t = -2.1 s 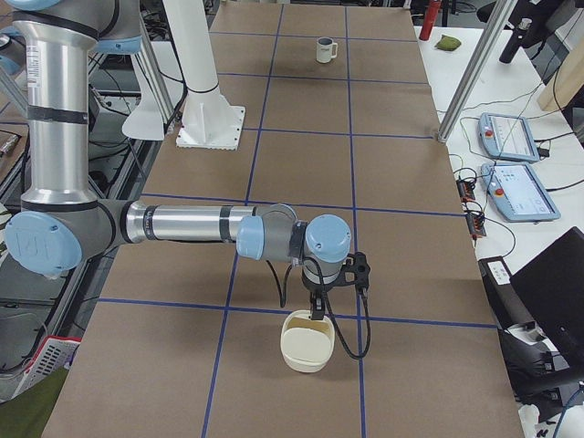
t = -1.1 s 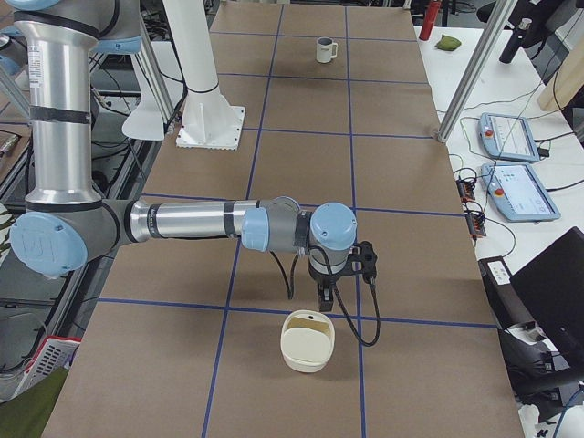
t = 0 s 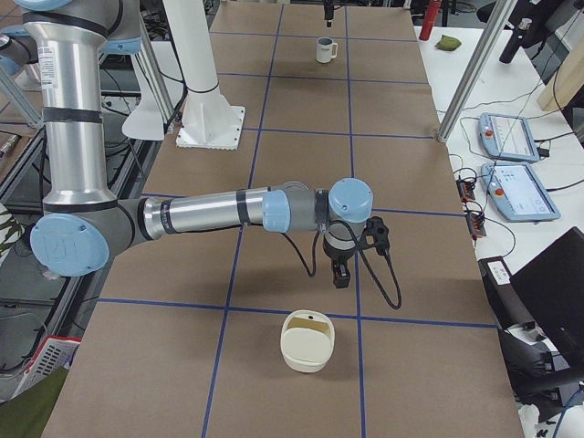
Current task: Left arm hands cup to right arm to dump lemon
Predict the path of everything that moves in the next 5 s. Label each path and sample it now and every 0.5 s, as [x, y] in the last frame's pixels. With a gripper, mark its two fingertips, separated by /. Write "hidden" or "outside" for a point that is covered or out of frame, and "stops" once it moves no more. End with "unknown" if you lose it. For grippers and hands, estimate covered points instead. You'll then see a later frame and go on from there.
white mug: [325, 50] [325, 50] [325, 50] [325, 50] [338, 46] [353, 41] [362, 47] [369, 59] [376, 70] [373, 79] [364, 86]
robot's left gripper: [325, 22]/[327, 29] [323, 34]/[325, 42] [322, 39]/[324, 47] [321, 46]/[321, 48] [327, 42]/[327, 42] [343, 35]/[343, 35] [364, 39]/[364, 40] [376, 57]/[377, 57] [370, 69]/[371, 70] [364, 73]/[365, 73] [356, 81]/[357, 81]
robot's right gripper: [331, 251]/[337, 282] [333, 247]/[339, 278] [333, 245]/[340, 276] [334, 243]/[340, 274] [343, 228]/[352, 258] [363, 181]/[380, 205] [372, 148]/[389, 165] [370, 123]/[386, 139] [358, 111]/[376, 124] [341, 105]/[359, 117] [333, 101]/[351, 113]

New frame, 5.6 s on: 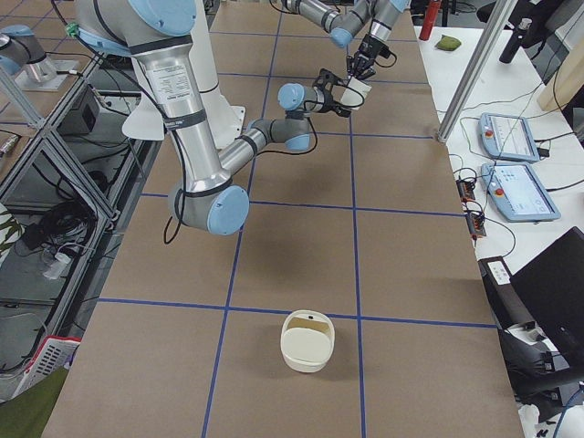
white mug: [355, 94] [351, 96] [348, 98] [346, 99] [345, 99] [344, 99] [344, 99] [344, 99] [344, 101] [345, 102] [349, 119]
robot's left gripper: [347, 88]/[348, 89] [341, 92]/[342, 93] [338, 95]/[339, 95] [337, 95]/[338, 95] [336, 96]/[336, 96] [335, 96]/[335, 97] [334, 97]/[335, 97] [334, 97]/[335, 97] [332, 96]/[335, 99] [329, 90]/[344, 99] [341, 79]/[358, 88]
robot's right gripper: [333, 100]/[350, 111] [336, 102]/[352, 113] [335, 103]/[351, 114] [334, 103]/[350, 114] [333, 102]/[350, 114] [334, 103]/[350, 114] [334, 103]/[350, 115] [334, 104]/[350, 115] [336, 107]/[350, 117] [336, 108]/[351, 118] [336, 119]/[350, 129]

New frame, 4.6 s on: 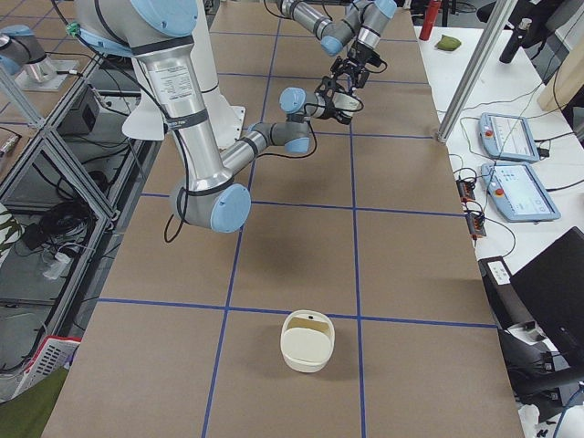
white mug: [345, 102] [350, 122] [355, 152] [360, 188] [351, 219] [335, 249] [323, 268] [318, 274] [315, 280] [310, 287] [309, 289]
robot's left gripper: [330, 88]/[346, 98] [343, 77]/[360, 86] [348, 74]/[365, 82] [349, 74]/[366, 81] [350, 72]/[368, 80] [351, 71]/[369, 78] [353, 68]/[371, 75] [354, 66]/[372, 73] [356, 65]/[375, 71] [358, 63]/[377, 68] [360, 61]/[379, 66]
robot's right gripper: [336, 109]/[350, 119] [337, 121]/[350, 132] [356, 151]/[367, 167] [360, 191]/[368, 212] [345, 226]/[351, 251] [331, 245]/[336, 273] [322, 252]/[322, 281] [319, 250]/[316, 275] [318, 257]/[312, 276] [316, 270]/[308, 283] [316, 274]/[307, 281]

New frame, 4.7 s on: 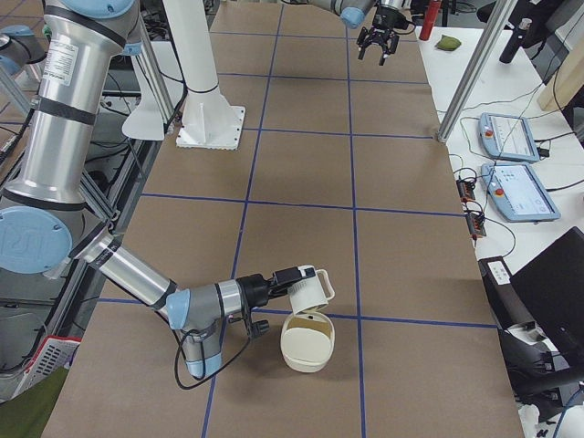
white mug: [308, 290] [309, 289] [310, 287] [310, 285] [310, 283] [312, 281] [313, 278] [310, 278] [316, 276] [325, 270] [365, 233]
robot's left gripper: [359, 62]/[377, 67] [362, 59]/[381, 63] [367, 55]/[386, 58] [368, 53]/[388, 56] [369, 52]/[388, 55] [368, 52]/[388, 56] [368, 53]/[388, 56] [368, 54]/[388, 57] [368, 57]/[387, 61] [369, 61]/[387, 65] [370, 63]/[387, 67]
robot's right gripper: [316, 272]/[307, 282] [318, 274]/[309, 278] [321, 273]/[310, 271] [323, 275]/[312, 268] [322, 273]/[311, 264] [322, 267]/[312, 263] [320, 259]/[313, 267] [310, 253]/[308, 272] [304, 259]/[305, 285] [321, 251]/[323, 280] [355, 220]/[360, 249]

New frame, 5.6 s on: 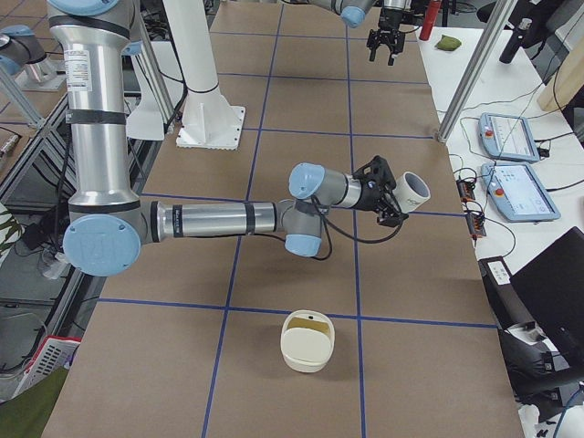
white mug: [410, 193] [407, 168] [396, 146] [380, 126] [364, 106] [357, 99] [353, 95] [348, 90] stops
robot's left gripper: [370, 64]/[387, 67] [370, 64]/[386, 68] [369, 64]/[386, 68] [366, 67]/[382, 71] [359, 72]/[374, 76] [356, 63]/[371, 66] [353, 63]/[367, 65] [349, 66]/[363, 69] [342, 71]/[355, 75] [336, 76]/[348, 80] [335, 80]/[344, 83]
robot's right gripper: [397, 192]/[407, 216] [405, 172]/[417, 186] [383, 148]/[395, 157] [368, 131]/[380, 137] [356, 114]/[367, 120] [347, 106]/[359, 111] [342, 99]/[352, 105] stops

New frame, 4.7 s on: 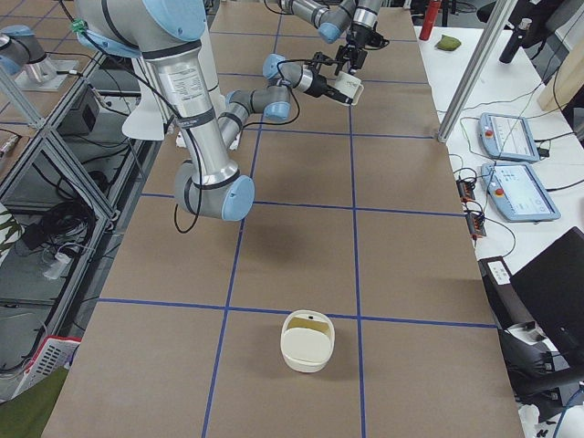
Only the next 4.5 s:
white mug: [347, 89] [347, 89] [347, 89] [347, 89] [347, 89] [347, 89] [348, 89] [353, 84] [365, 73] [381, 59]
robot's left gripper: [335, 77]/[346, 81] [335, 81]/[343, 83] [335, 82]/[341, 84] [335, 83]/[340, 85] [335, 83]/[339, 84] [336, 83]/[339, 85] [337, 84]/[338, 84] [339, 82]/[340, 83] [356, 71]/[357, 71] [374, 54]/[374, 54]

